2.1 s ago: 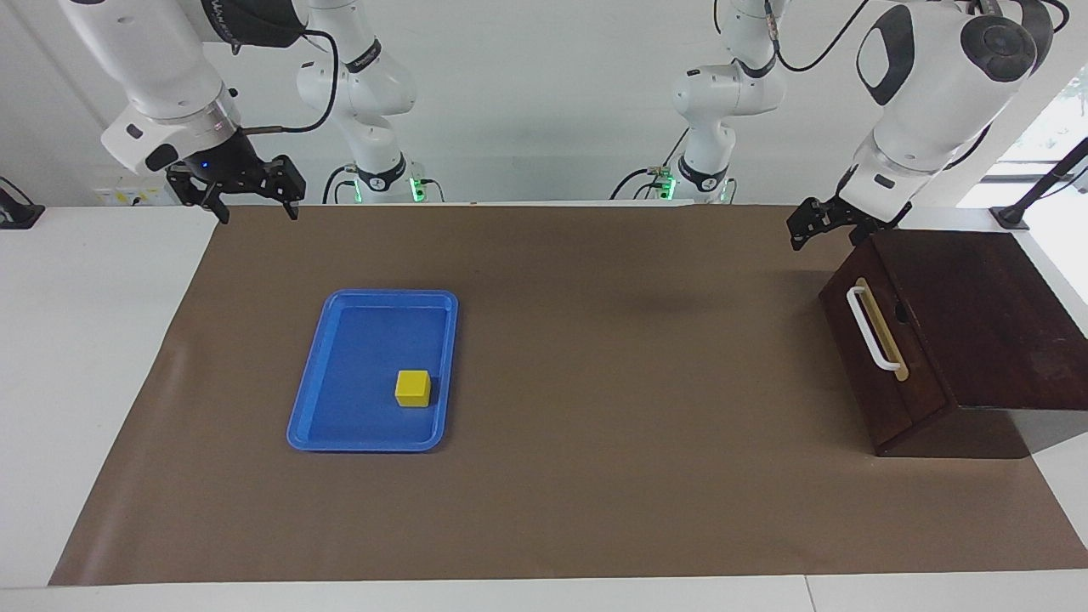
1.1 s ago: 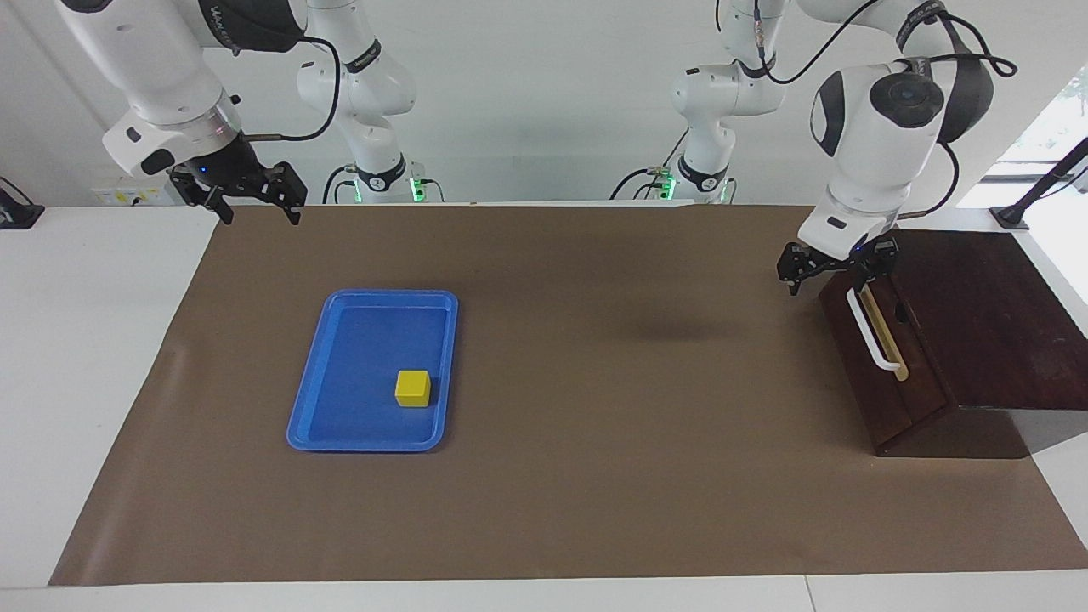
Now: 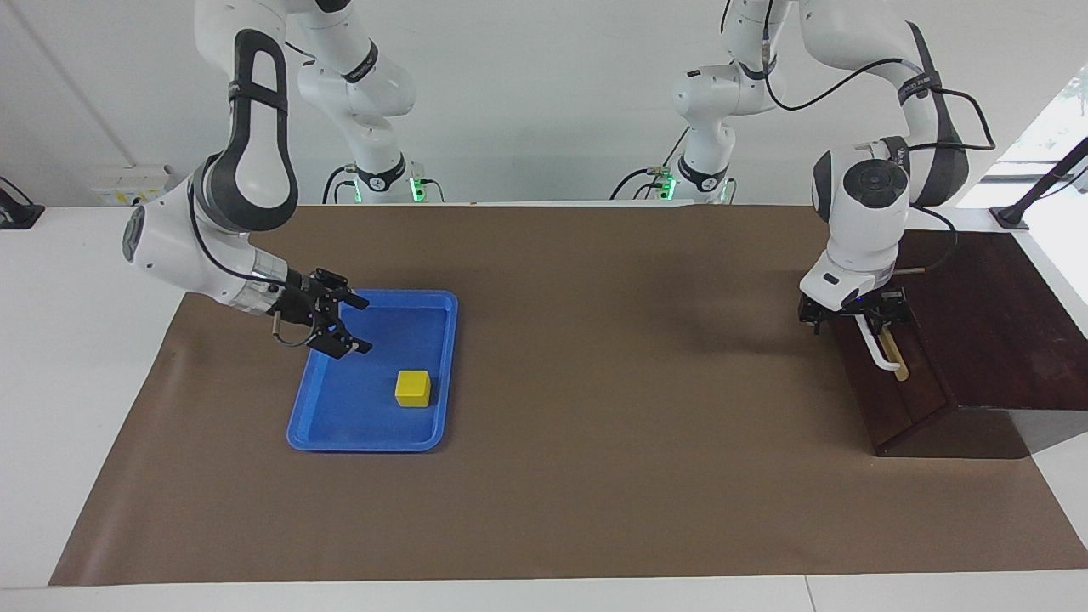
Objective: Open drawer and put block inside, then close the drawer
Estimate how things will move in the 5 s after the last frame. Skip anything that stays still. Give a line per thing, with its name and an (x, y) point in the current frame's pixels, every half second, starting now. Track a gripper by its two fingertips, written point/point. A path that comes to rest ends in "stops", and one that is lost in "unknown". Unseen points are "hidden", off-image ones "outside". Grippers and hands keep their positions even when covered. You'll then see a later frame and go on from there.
yellow block: (413, 388) (413, 388) (413, 388) (413, 388) (413, 388) (413, 388) (416, 387) (498, 335) (549, 318) (562, 315) (561, 315)
wooden drawer with white handle: (957, 337) (944, 336) (877, 335) (843, 333) stops
robot's left gripper: (820, 330)/(876, 329) (815, 335)/(870, 335) (724, 335)/(775, 335) (706, 325)/(757, 322) (679, 308)/(721, 286) (655, 305)/(669, 267) (646, 323)/(643, 282) (632, 335)/(621, 296) (619, 342)/(602, 302) (586, 336)/(570, 297) (578, 337)/(563, 300)
robot's right gripper: (366, 308)/(369, 348) (380, 343)/(379, 386) (393, 358)/(391, 401) (401, 364)/(398, 406) (402, 366)/(398, 408) (412, 372)/(411, 402) (414, 376)/(412, 402) (499, 320)/(501, 347) (547, 303)/(551, 330) (560, 300)/(564, 327) (559, 301)/(562, 328)

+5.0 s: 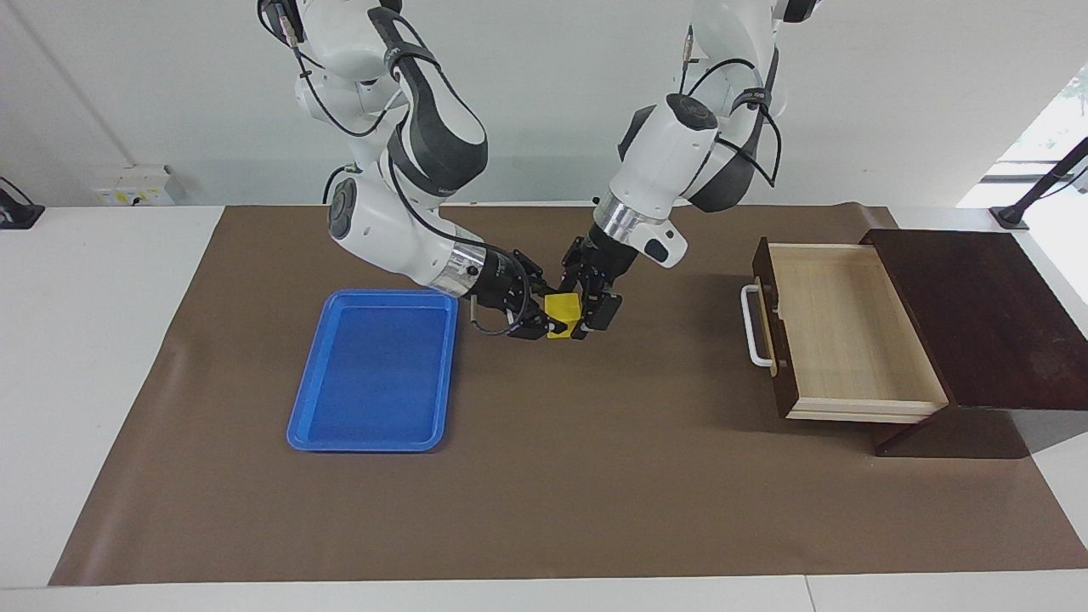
yellow block: (561, 315) (559, 316) (561, 320) (592, 319) (671, 293) (747, 283) (804, 283) (826, 279) (829, 279) (828, 290) (829, 296)
robot's left gripper: (578, 337)/(563, 300) (573, 334)/(563, 310) (572, 333)/(564, 310) (596, 330)/(588, 307) (684, 304)/(674, 279) (764, 289)/(753, 263) (827, 293)/(815, 268) (837, 288)/(827, 264) (841, 287)/(832, 264) (841, 295)/(832, 270) (808, 294)/(799, 255)
robot's right gripper: (559, 301)/(562, 328) (557, 302)/(561, 329) (551, 295)/(554, 336) (537, 293)/(539, 342) (429, 282)/(440, 326) (319, 252)/(363, 269) (242, 214)/(307, 214) (233, 237)/(297, 235) (240, 227)/(301, 229) stops

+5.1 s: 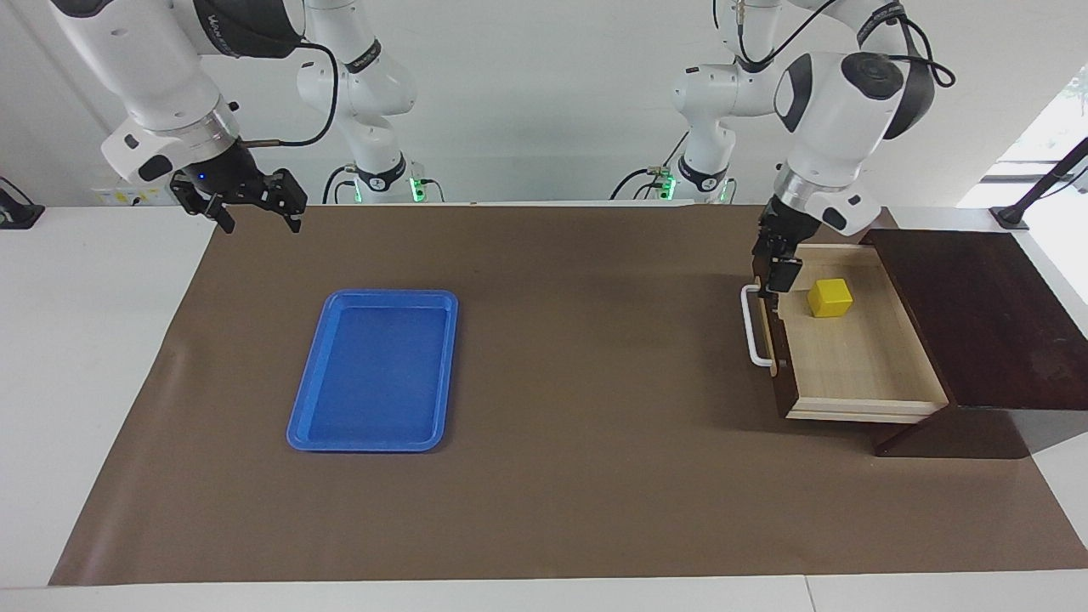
yellow block: (830, 297) (830, 297) (835, 297) (863, 298) (906, 299) hidden hidden hidden hidden hidden hidden
wooden drawer with white handle: (843, 333) (843, 333) (850, 334) (883, 335) (935, 337) (953, 337) stops
robot's left gripper: (769, 295)/(762, 256) (733, 324)/(730, 285) (775, 335)/(769, 295) (822, 333)/(812, 292) (873, 327)/(864, 286) (898, 323)/(886, 282) (857, 321)/(848, 280) (795, 300)/(812, 264) (778, 252)/(822, 233) (790, 240)/(838, 226) (790, 244)/(840, 232)

